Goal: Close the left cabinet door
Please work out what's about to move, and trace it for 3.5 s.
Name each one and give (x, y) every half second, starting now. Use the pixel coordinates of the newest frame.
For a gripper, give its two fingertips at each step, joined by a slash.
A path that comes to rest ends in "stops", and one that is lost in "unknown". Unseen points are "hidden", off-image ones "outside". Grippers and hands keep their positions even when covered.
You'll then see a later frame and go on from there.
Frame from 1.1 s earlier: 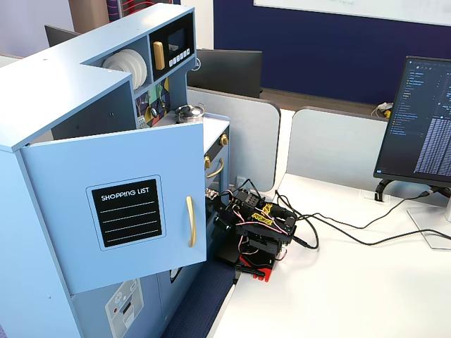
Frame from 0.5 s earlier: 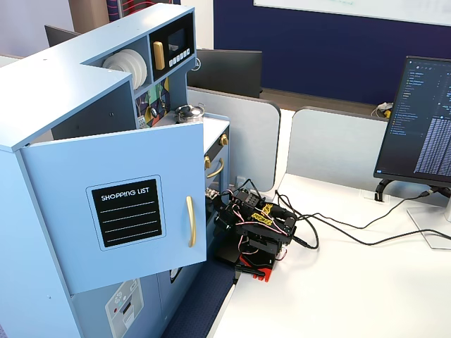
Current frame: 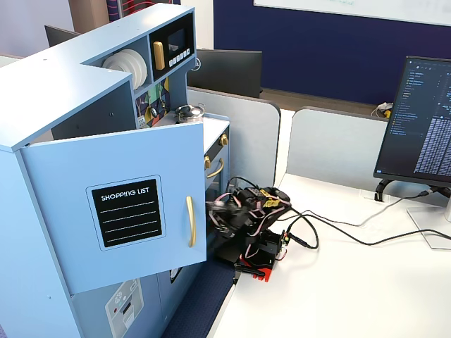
blue cabinet door with shopping list: (121, 204) (121, 204) (121, 204) (117, 198) (99, 187) (89, 182) stops
black robot gripper: (207, 244)/(211, 249) (224, 263)/(230, 270) (210, 285)/(219, 292) (171, 274)/(180, 284) (139, 234)/(144, 245) (165, 225)/(169, 231) (202, 233)/(206, 236) (212, 233)/(215, 236)

